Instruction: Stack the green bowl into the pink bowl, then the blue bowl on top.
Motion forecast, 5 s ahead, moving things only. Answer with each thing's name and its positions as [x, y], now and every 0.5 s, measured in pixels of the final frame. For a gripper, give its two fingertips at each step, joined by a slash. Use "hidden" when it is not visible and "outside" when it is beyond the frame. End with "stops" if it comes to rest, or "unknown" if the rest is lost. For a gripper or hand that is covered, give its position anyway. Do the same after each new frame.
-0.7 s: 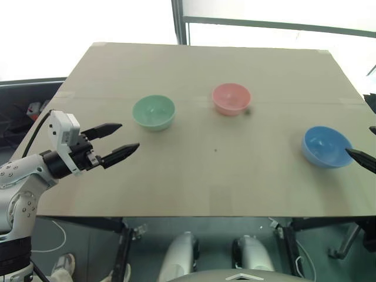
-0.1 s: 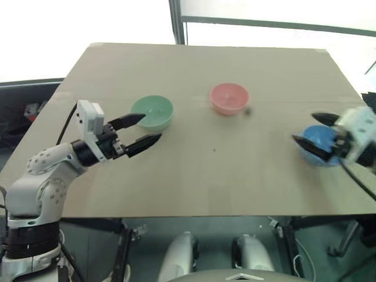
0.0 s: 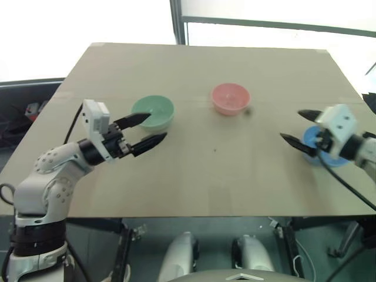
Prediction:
pink bowl: [230, 99] [227, 111] [223, 124] [222, 138] [223, 135] stops
green bowl: [153, 112] [153, 112] [153, 112] [153, 112] [153, 112] [163, 105] [215, 120] [225, 131] [224, 133] stops
blue bowl: [327, 147] [327, 147] [327, 147] [327, 147] [327, 147] [327, 147] [327, 147] [327, 147] [329, 141] [291, 127] [231, 110]
left gripper: [151, 114]/[167, 133] [147, 116]/[166, 133] [143, 119]/[164, 134] [149, 116]/[169, 132] [156, 114]/[170, 130] [174, 119]/[179, 125] [222, 125]/[222, 136] [210, 105]/[216, 130] [198, 108]/[206, 136] [192, 117]/[199, 145] [188, 123]/[195, 151]
right gripper: [297, 112]/[280, 134] [266, 127]/[255, 142] [236, 141]/[231, 150] [221, 141]/[219, 154] [233, 103]/[221, 127] [249, 98]/[233, 120] [290, 107]/[269, 126] [316, 132]/[294, 143] [314, 140]/[301, 146] [279, 134]/[270, 141] [232, 123]/[219, 134]

